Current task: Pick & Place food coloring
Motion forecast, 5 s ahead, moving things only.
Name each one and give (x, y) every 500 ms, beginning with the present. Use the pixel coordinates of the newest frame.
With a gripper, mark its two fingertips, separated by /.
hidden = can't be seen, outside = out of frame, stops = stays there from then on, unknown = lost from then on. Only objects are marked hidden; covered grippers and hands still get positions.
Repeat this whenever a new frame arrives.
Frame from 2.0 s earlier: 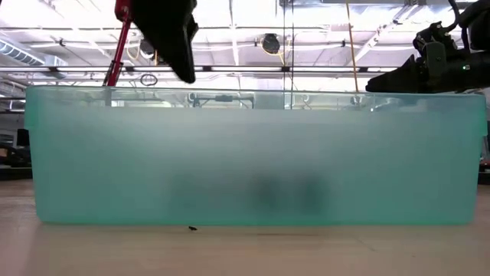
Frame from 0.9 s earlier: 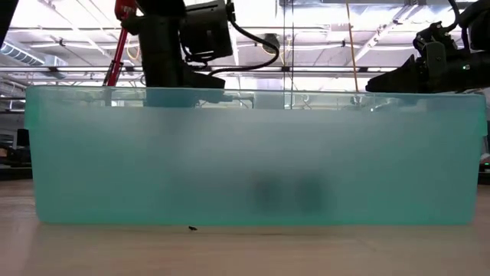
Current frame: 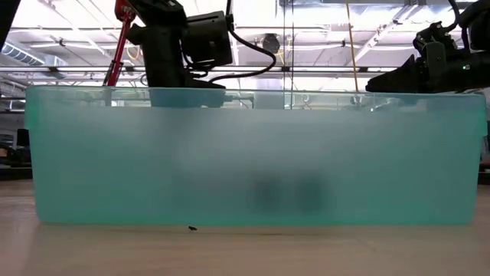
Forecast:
translucent teal plastic bin: (256, 156) (256, 156) (256, 156) (254, 156) (248, 156) stops
small red food coloring bottle: hidden hidden (194, 98) (175, 100) hidden hidden hidden hidden hidden hidden hidden
robot's left gripper: (184, 168)/(185, 169) (185, 155)/(185, 156) (200, 87)/(199, 85) (177, 114)/(174, 111) (161, 164)/(159, 164) (166, 165)/(161, 162) (208, 101)/(204, 94) (217, 125)/(224, 125) (223, 147)/(232, 147) (220, 173)/(229, 176) (221, 173)/(226, 176)

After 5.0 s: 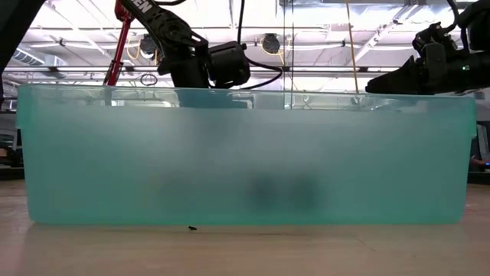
small white food coloring bottle: hidden hidden hidden hidden hidden hidden hidden hidden hidden (228, 95) (220, 112)
robot's left gripper: (221, 173)/(226, 176) (225, 173)/(227, 174) (226, 173)/(228, 174) (223, 173)/(227, 174) (222, 171)/(226, 175) (218, 167)/(221, 174) (227, 167)/(231, 172) (224, 169)/(229, 173) (225, 170)/(227, 172) (232, 135)/(232, 136) (201, 77)/(198, 74)

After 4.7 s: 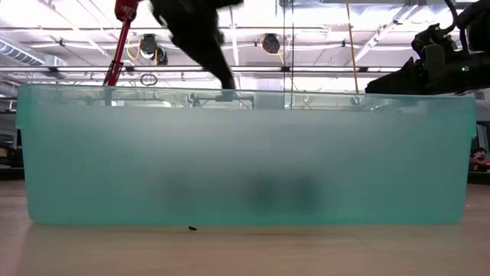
small white food coloring bottle: (228, 95) (215, 123) (201, 150) (188, 178) (192, 186) (197, 193) (201, 199) stops
clear squeeze bottle with white cap: hidden hidden hidden hidden hidden hidden hidden hidden hidden (121, 100) (132, 42)
robot's left gripper: (233, 84)/(232, 83) (191, 97)/(187, 95) (189, 172)/(184, 173) (205, 154)/(193, 152) (169, 90)/(162, 85) (111, 91)/(118, 88) (121, 126)/(128, 125) (101, 147)/(110, 147) (109, 156)/(115, 157) (138, 88)/(138, 82) (146, 69)/(140, 59)

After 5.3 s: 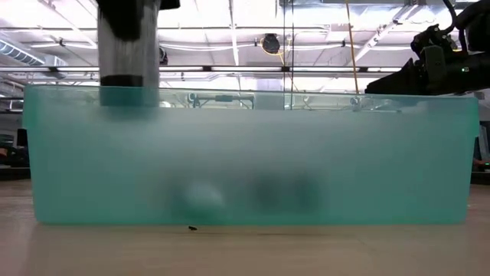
translucent teal plastic bin: (250, 156) (250, 156) (250, 156) (250, 156) (246, 156) (231, 154) stops
small white food coloring bottle: (201, 199) (201, 199) (201, 199) (202, 200) (199, 201) (191, 204) stops
clear squeeze bottle with white cap: (129, 46) (123, 76) (118, 105) (115, 129) (122, 129) (119, 125) (134, 124) stops
robot's left gripper: (141, 62)/(128, 49) (135, 98)/(124, 93) (135, 113)/(120, 106) (139, 131)/(124, 128) (140, 141)/(109, 137) (172, 99)/(144, 64) (199, 43)/(202, 35) (188, 57)/(206, 57) (167, 120)/(192, 118) (169, 144)/(193, 145) (171, 152)/(193, 154)

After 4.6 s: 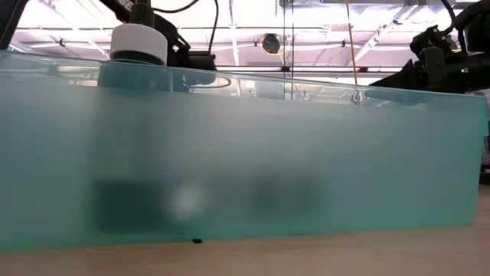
robot's left gripper: (169, 149)/(193, 151) (172, 152)/(191, 154) (176, 153)/(185, 154) (168, 85)/(173, 82) (139, 57)/(139, 44) (129, 98)/(125, 90) (136, 128)/(134, 125) (143, 81)/(132, 47) outside outside outside

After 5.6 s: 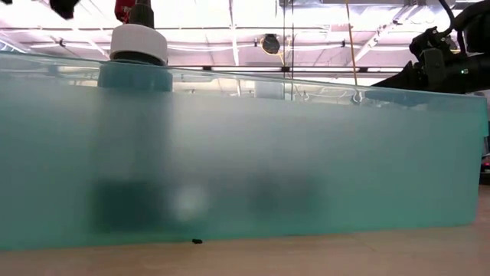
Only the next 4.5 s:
robot's left gripper: outside outside (119, 35)/(86, 4) (121, 57)/(92, 30) (120, 71)/(91, 47) stops
robot's right gripper: (366, 93)/(366, 95) (366, 93)/(366, 95) (366, 93)/(366, 95) (366, 93)/(366, 95) (366, 93)/(366, 95) (365, 79)/(365, 89) (357, 71)/(363, 75) (330, 102)/(342, 102) (323, 137)/(334, 135) (322, 148)/(332, 145)

